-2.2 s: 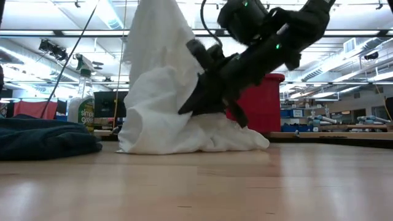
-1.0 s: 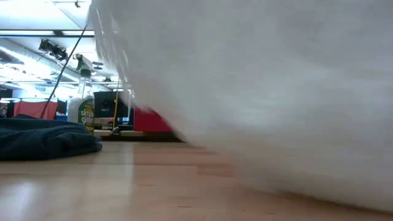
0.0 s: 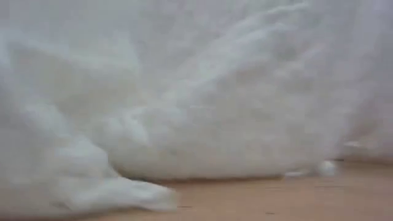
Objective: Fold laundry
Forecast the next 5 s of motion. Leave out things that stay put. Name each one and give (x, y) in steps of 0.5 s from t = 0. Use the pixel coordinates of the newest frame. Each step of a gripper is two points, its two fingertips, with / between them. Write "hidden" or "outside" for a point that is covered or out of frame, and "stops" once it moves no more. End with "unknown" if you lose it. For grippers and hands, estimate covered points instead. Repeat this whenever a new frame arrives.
white lace shirt: (196, 92) (196, 84) (260, 73) (252, 76) (184, 116) (169, 130) (169, 134) (169, 139) (169, 141) (169, 142) (174, 135)
robot's left gripper: outside outside outside outside outside (54, 38)/(56, 38) (38, 50)/(48, 46) outside outside (18, 97)/(26, 81) (62, 36)/(63, 35)
robot's right gripper: outside outside outside outside (199, 61)/(200, 61) (224, 59)/(232, 68) (249, 39)/(258, 58) (334, 60)/(345, 85) (370, 132)/(388, 153) (326, 158)/(335, 165) (378, 150)/(378, 150)

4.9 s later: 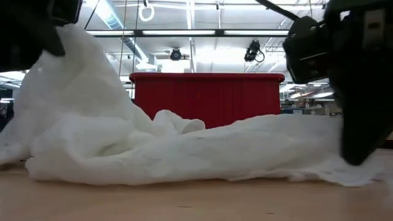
white lace shirt: (169, 142) (194, 106) (212, 82) (196, 109) (178, 138) (182, 143) (185, 148) (189, 137) (194, 102) (200, 68) (220, 69)
robot's left gripper: (59, 55)/(59, 54) outside outside outside outside outside outside (67, 127)/(68, 122) outside outside outside
robot's right gripper: (358, 163)/(358, 164) (368, 56)/(368, 56) outside outside outside outside outside outside outside outside outside

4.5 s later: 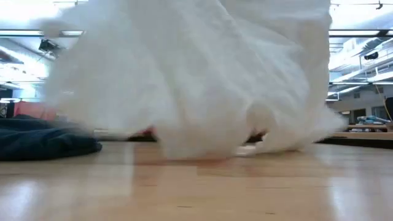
white lace shirt: (200, 68) (220, 69) (248, 77) (295, 101) (296, 101) (298, 101) (295, 100) (282, 93) (262, 79) (243, 64) (224, 70)
robot's left gripper: outside outside outside (130, 10)/outside (178, 114)/(172, 124) (191, 135)/(184, 142) (186, 145)/(185, 145) (172, 20)/(172, 20) outside outside outside

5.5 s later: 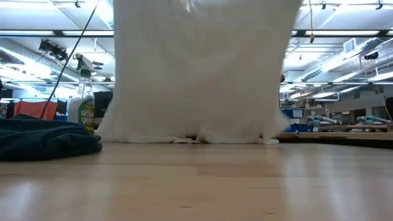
white lace shirt: (198, 64) (200, 107) (202, 150) (203, 167) (203, 167) (203, 167) (210, 164) (218, 158) (221, 154) (212, 141) (204, 139)
robot's left gripper: outside outside outside outside (246, 41)/outside (237, 70)/(253, 34) (279, 30)/outside (297, 13)/outside (286, 87)/(331, 40) outside outside
robot's right gripper: outside outside outside outside outside outside outside (362, 10)/(362, 11) (324, 23)/(324, 23) (390, 12)/(390, 12) outside

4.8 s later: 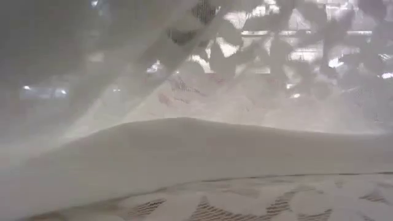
white lace shirt: (200, 123) (212, 163) (206, 167) stops
robot's left gripper: outside outside (153, 6)/outside (136, 65)/(136, 64) (123, 118)/(124, 116) (98, 147)/(99, 145) (97, 148)/(100, 145) (105, 127)/(109, 123) (109, 118)/(112, 113) (114, 116)/(115, 112) (136, 108)/(137, 104)
robot's right gripper: outside outside outside (357, 106)/(383, 130) (293, 126)/(310, 133) (352, 152)/(366, 152) (252, 117)/(258, 119) (220, 145)/(222, 145) (191, 141)/(192, 141) (226, 110)/(226, 110) (295, 125)/(295, 125)

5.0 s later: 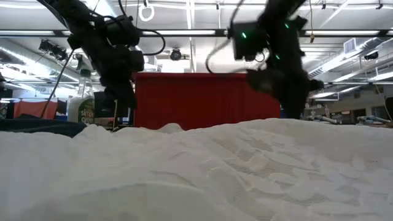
white lace shirt: (206, 169) (257, 163) (273, 156) (273, 153) (271, 153) (260, 153) (258, 153) (258, 153) (252, 140) (241, 117) (230, 95)
robot's left gripper: (136, 108)/(137, 104) (140, 108)/(143, 104) (139, 106)/(143, 102) (119, 116)/(121, 114) (105, 138)/(106, 138) (91, 141)/(89, 136) (94, 101)/(84, 98) (89, 133)/(67, 134) (88, 151)/(82, 152) (73, 102)/(73, 102) (82, 47)/(82, 46)
robot's right gripper: (295, 125)/(295, 125) (317, 147)/(317, 147) (298, 139)/(299, 139) (272, 97)/(275, 99) (248, 93)/(253, 97) (368, 160)/(380, 167) (328, 46)/(336, 65) outside outside outside outside

